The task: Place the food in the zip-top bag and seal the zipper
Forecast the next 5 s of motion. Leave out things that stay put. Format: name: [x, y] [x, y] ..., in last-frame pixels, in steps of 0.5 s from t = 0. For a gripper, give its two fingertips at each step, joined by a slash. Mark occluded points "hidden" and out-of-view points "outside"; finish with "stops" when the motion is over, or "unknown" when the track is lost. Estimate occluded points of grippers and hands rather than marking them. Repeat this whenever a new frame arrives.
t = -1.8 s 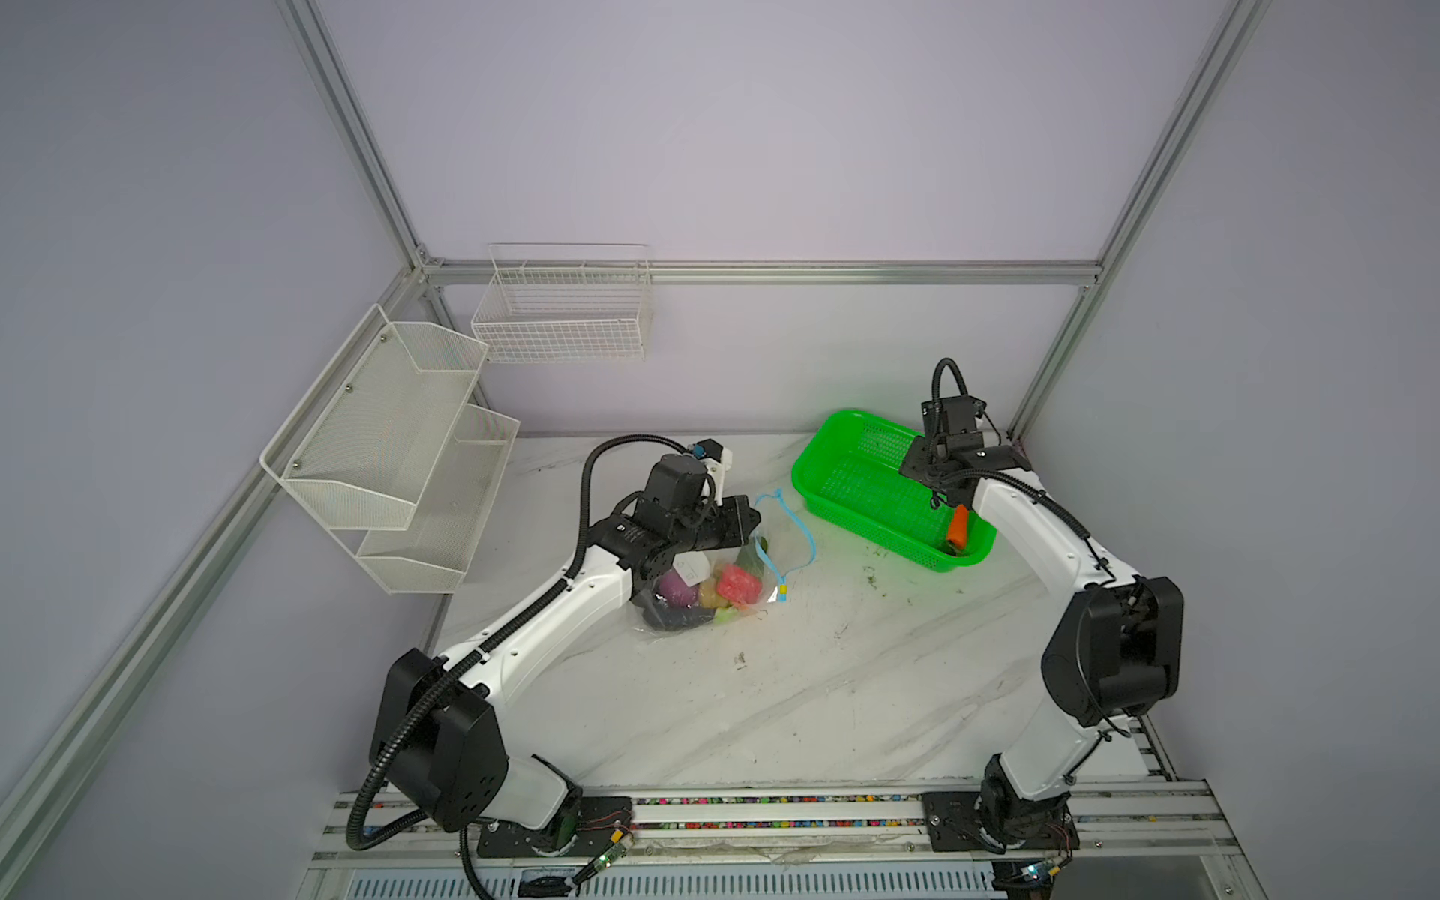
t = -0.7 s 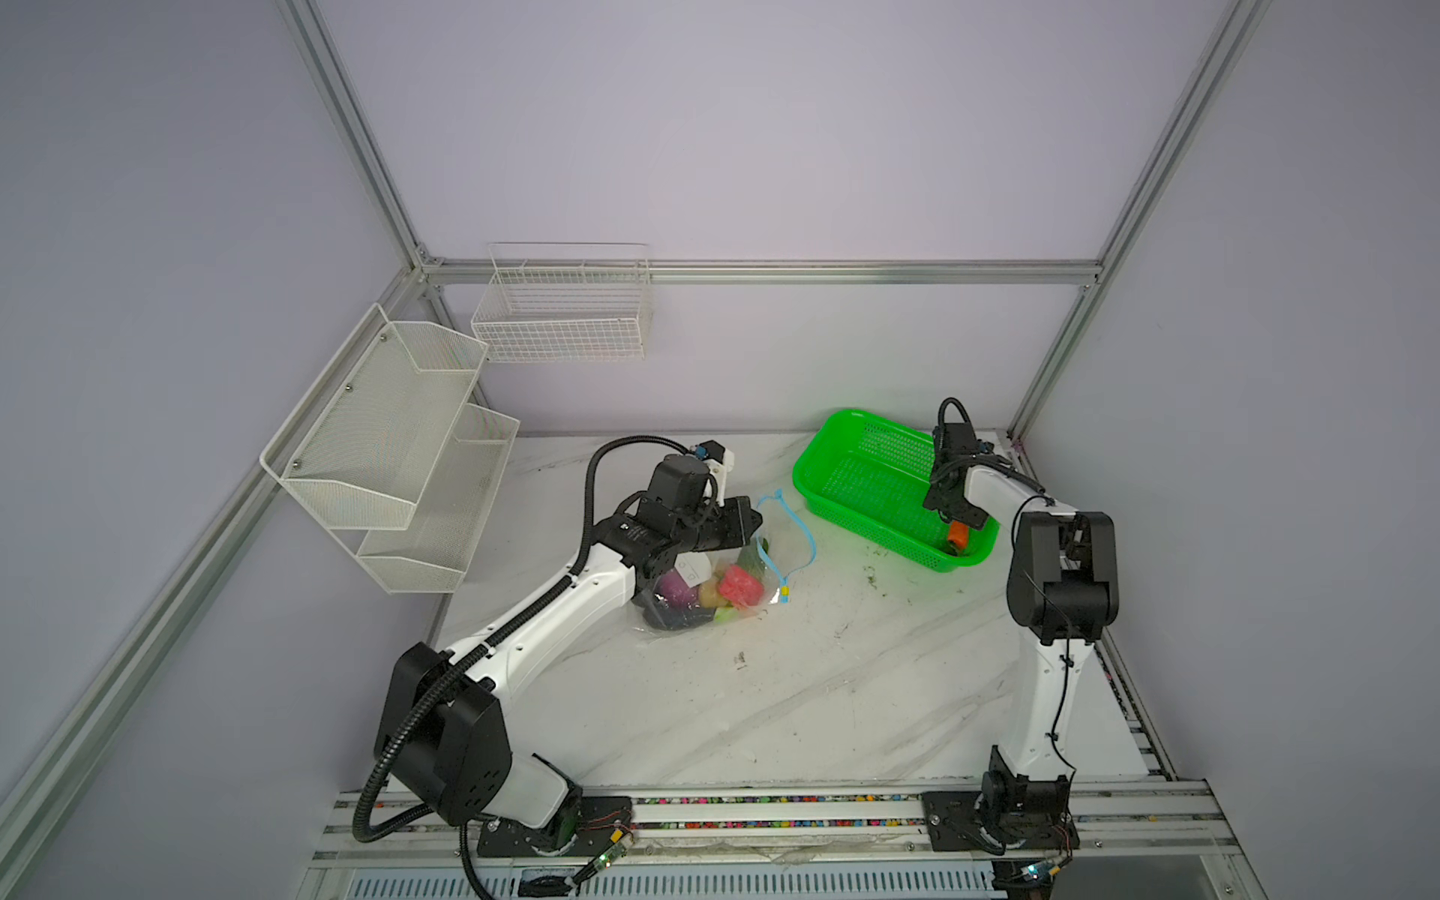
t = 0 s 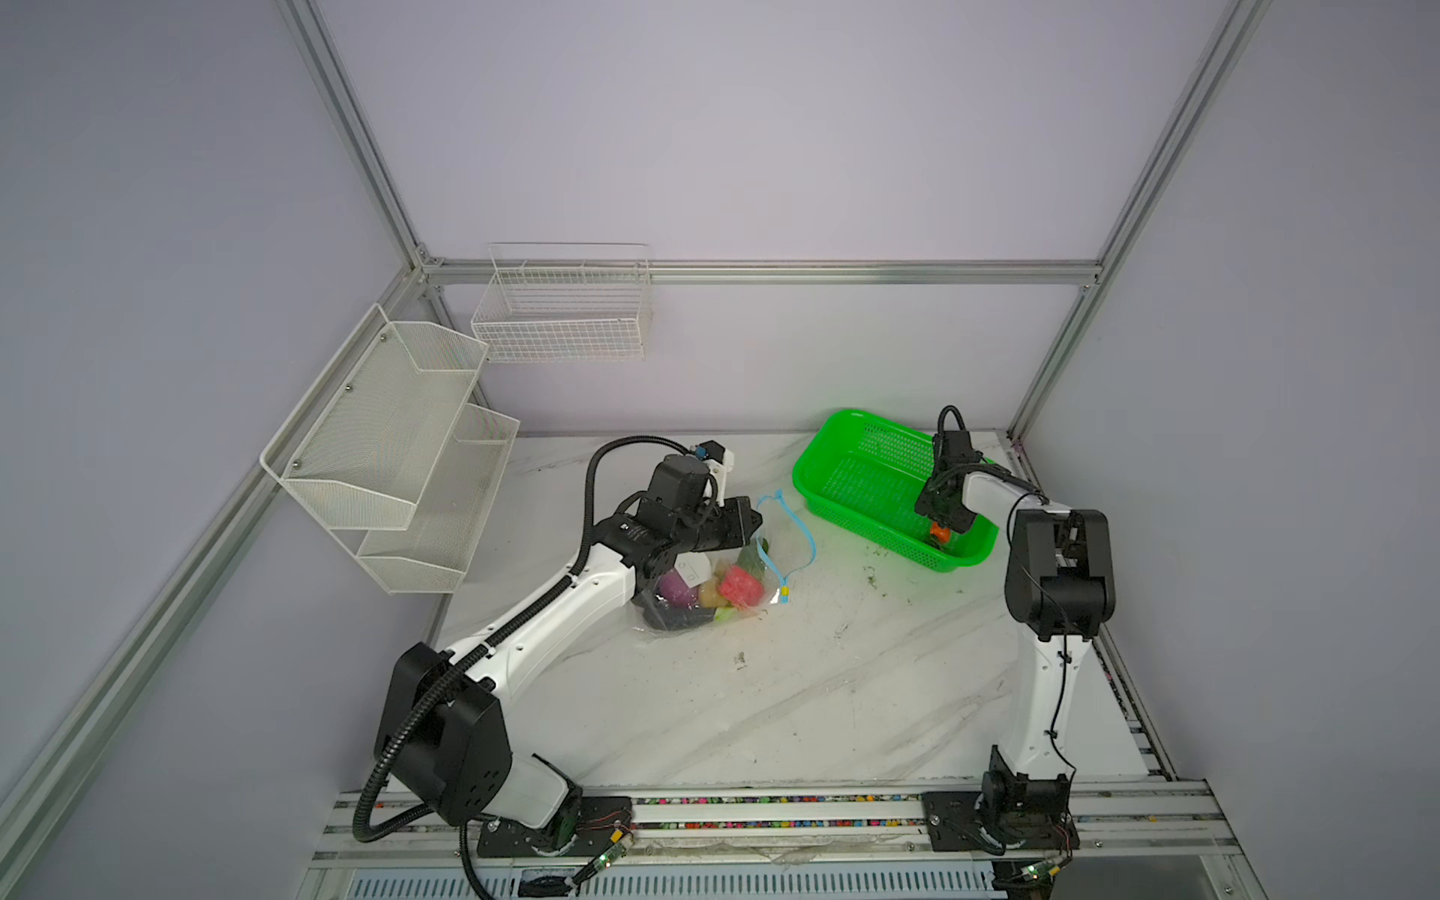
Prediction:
orange toy carrot: [945, 524] [939, 522] [929, 520] [927, 517] [929, 515] [929, 515] [933, 513] [934, 508] [930, 485] [915, 465] [848, 477]
robot's right gripper: [932, 508]/[956, 519] [928, 502]/[948, 511] [925, 503]/[942, 511] [924, 498]/[941, 506] [928, 491]/[944, 499] [928, 490]/[946, 499] [932, 492]/[943, 497] [933, 488]/[943, 494] [951, 439]/[959, 447] [930, 423]/[937, 432] [863, 434]/[870, 442]

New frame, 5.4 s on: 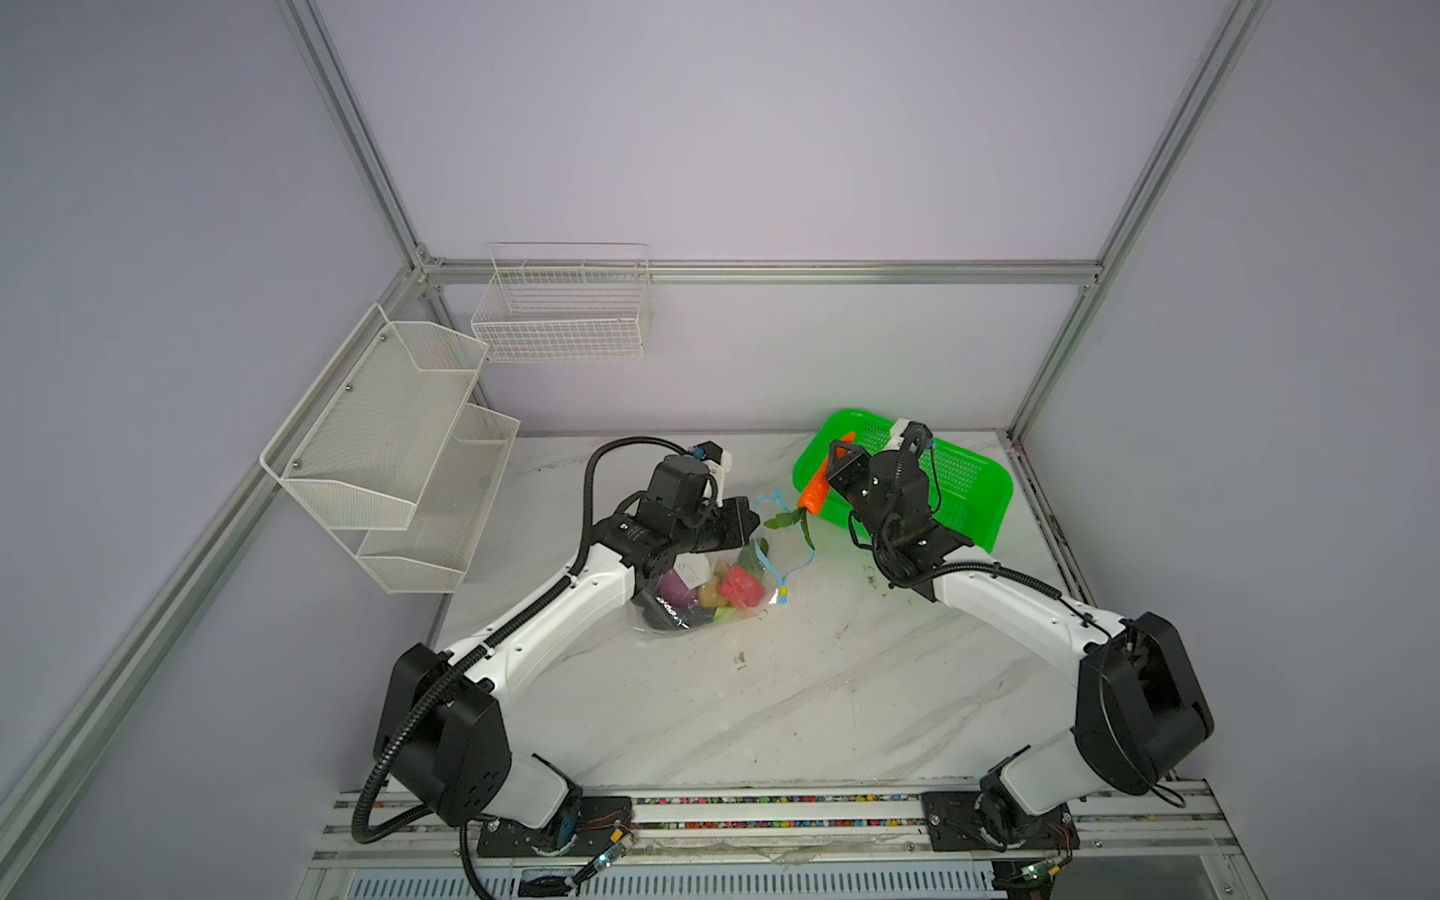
orange toy carrot: [819, 484] [793, 497] [779, 507] [765, 514] [761, 517] [759, 521] [759, 526] [742, 533] [732, 549] stops
robot's right gripper: [834, 443]/[842, 451] [810, 456]/[818, 464] [798, 466]/[806, 474] [777, 470]/[784, 477] [769, 475]/[777, 483] [764, 471]/[776, 482] [762, 469]/[776, 481] [763, 468]/[769, 472] [758, 496]/[762, 501] [748, 493]/[761, 506] [783, 448]/[805, 463]

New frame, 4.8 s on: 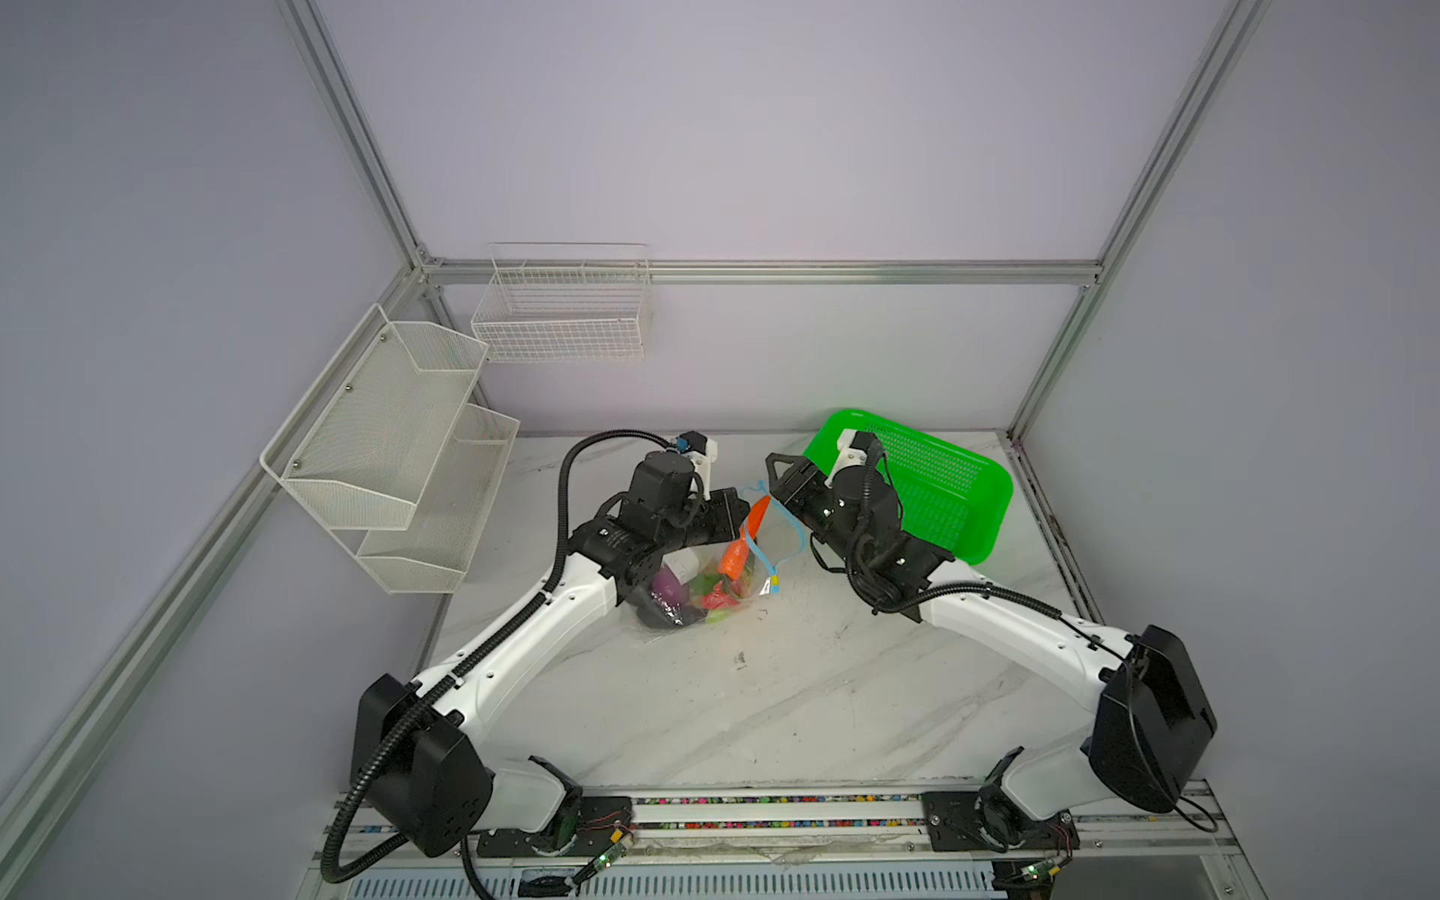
orange toy carrot: [738, 549] [738, 549] [738, 549] [738, 549] [734, 518] [724, 493] [711, 509] [688, 542] [680, 549] stops
clear zip-top bag with blue zipper: [718, 562] [718, 562] [718, 562] [718, 560] [727, 523] [728, 489] [708, 495] [689, 518] stops
robot's left gripper: [747, 508]/[748, 507] [747, 508]/[748, 508] [748, 508]/[748, 508] [747, 508]/[748, 508] [729, 494]/[730, 494] [706, 470]/[707, 470] [696, 493]/[697, 493] [678, 505]/[678, 505] stops
robot's right gripper: [772, 456]/[791, 474] [794, 489]/[819, 499] [789, 531]/[802, 535] [786, 530]/[787, 530] [747, 456]/[747, 456] [722, 425]/[723, 425] [687, 427]/[688, 427] [670, 452]/[673, 451] [681, 452]/[719, 423] [768, 553]/[787, 516] [761, 544]/[769, 510]

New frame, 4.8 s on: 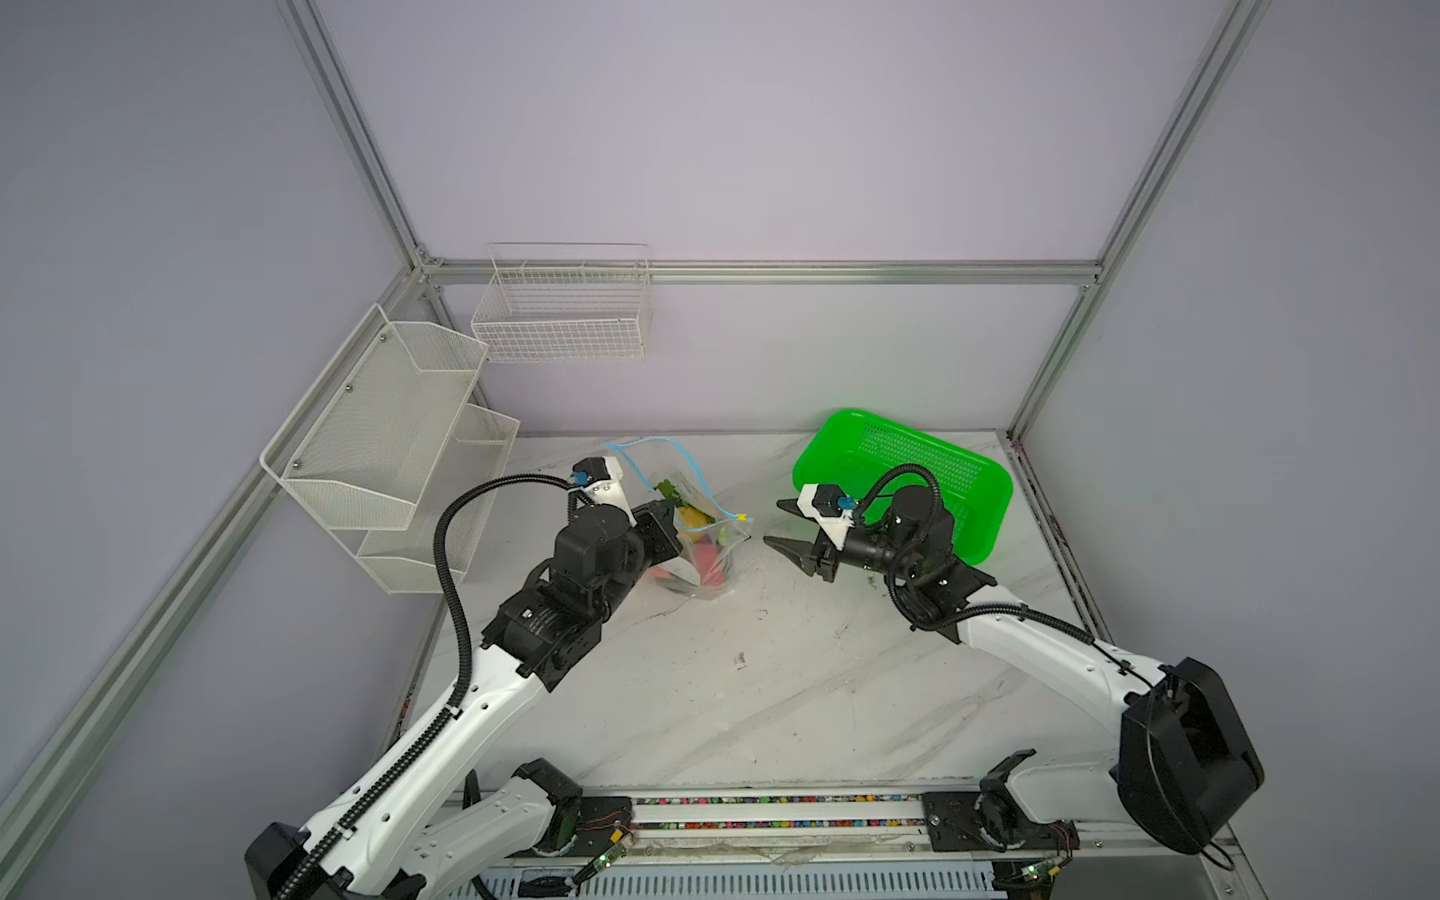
orange toy carrot: [680, 551] [680, 551] [680, 551] [680, 551] [680, 551] [680, 551] [678, 569] [683, 586] [743, 618] [762, 619] [751, 610]
clear zip-top bag with blue zipper: [686, 522] [686, 522] [686, 522] [686, 522] [686, 522] [686, 522] [686, 524] [693, 531] [715, 558] stops
robot's left gripper: [671, 504]/[672, 504] [672, 505]/[673, 504] [673, 505]/[674, 505] [673, 505]/[674, 505] [673, 505]/[674, 505] [673, 505]/[674, 505] [662, 504]/[670, 501] [629, 500]/[651, 494] [628, 480]/[652, 476] [672, 459]/[703, 467] [725, 454]/[749, 471]
robot's right gripper: [765, 540]/[777, 506] [758, 538]/[763, 513] [755, 534]/[758, 516] [753, 529]/[755, 519] [750, 531]/[751, 524] [748, 527]/[748, 526] [743, 512]/[743, 511] [744, 498]/[744, 497] [750, 473]/[751, 472] [757, 467]/[757, 466] [764, 467]/[764, 466]

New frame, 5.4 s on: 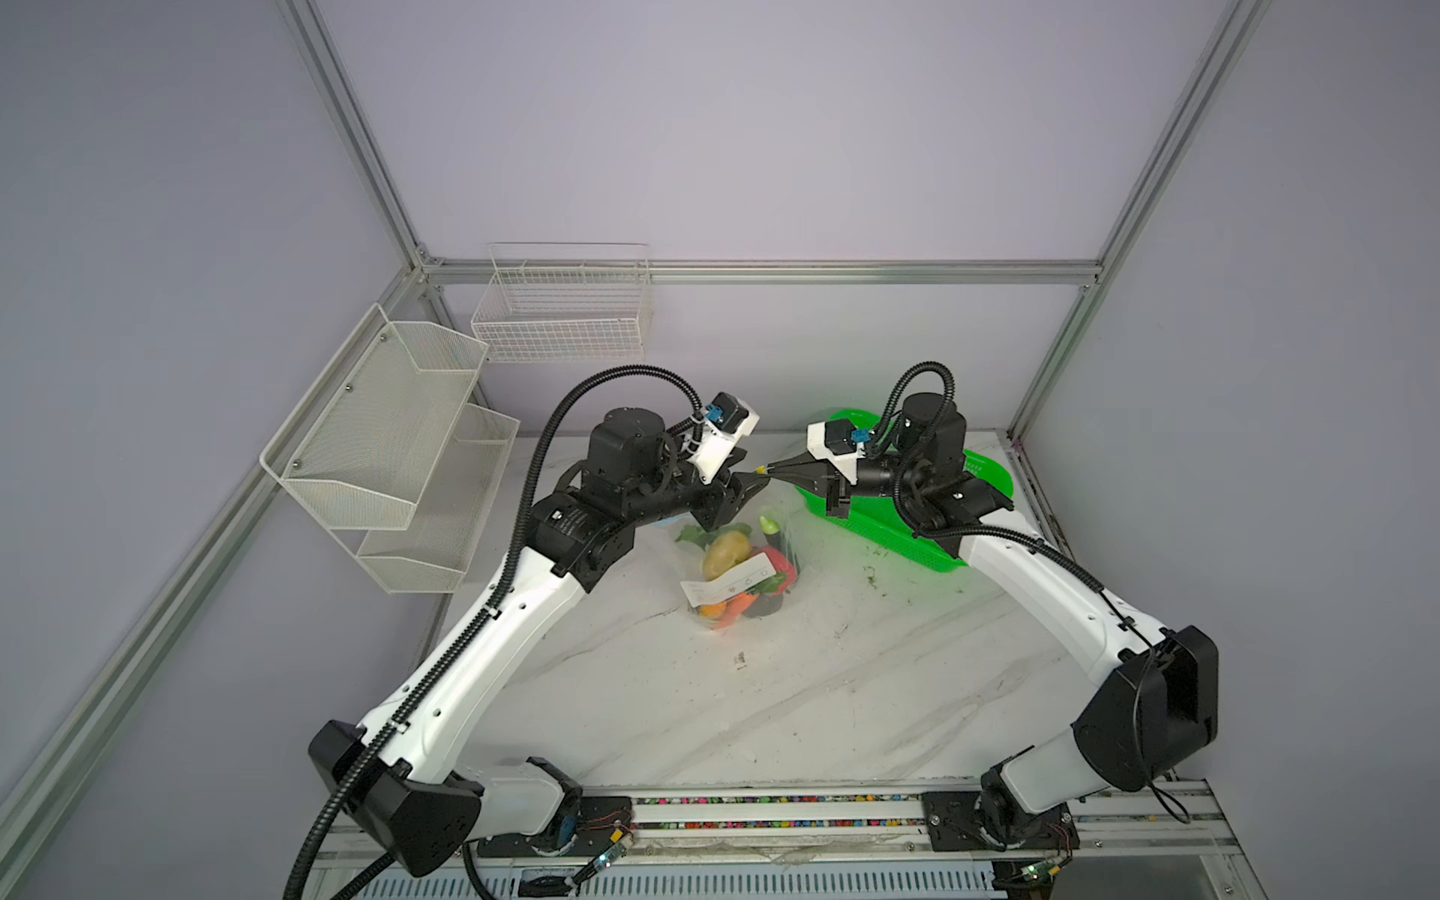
robot's left gripper: [747, 455]/[768, 479] [756, 461]/[771, 482] [761, 460]/[774, 480] [762, 462]/[771, 476] [763, 466]/[767, 471] [763, 467]/[766, 471] [751, 472]/[753, 475] [735, 482]/[738, 485] [725, 493]/[726, 495] [713, 499]/[714, 501] [696, 515]/[698, 517]

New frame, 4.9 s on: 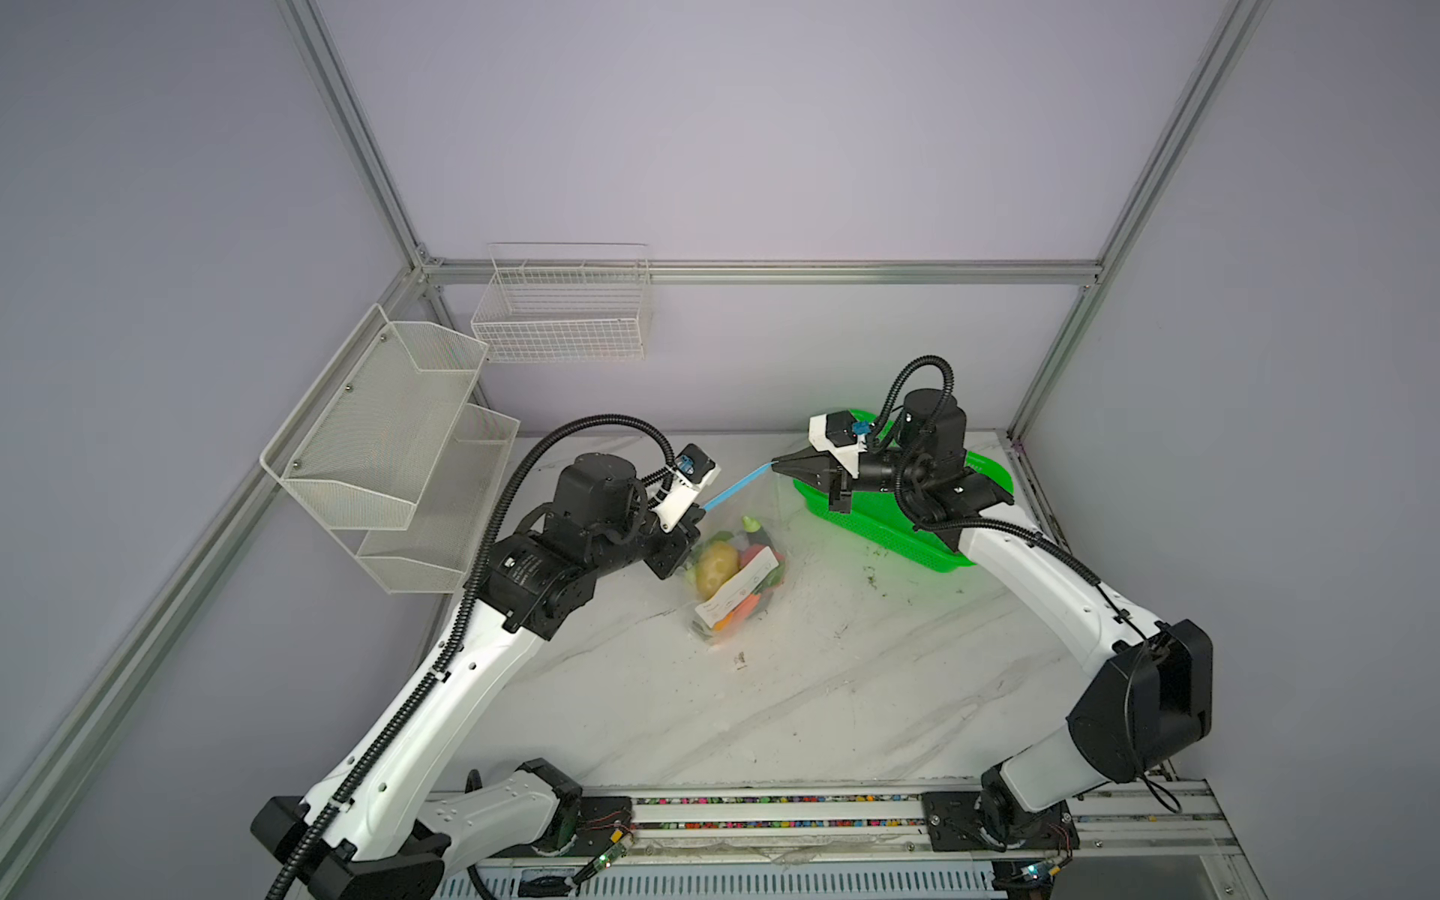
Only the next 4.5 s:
robot's left gripper: [699, 510]/[701, 512] [685, 528]/[686, 530] [675, 541]/[676, 542] [663, 554]/[665, 556] [649, 571]/[651, 572] [635, 577]/[637, 579] [659, 546]/[676, 558] [703, 483]/[717, 492] [711, 484]/[724, 493] [716, 490]/[719, 492]

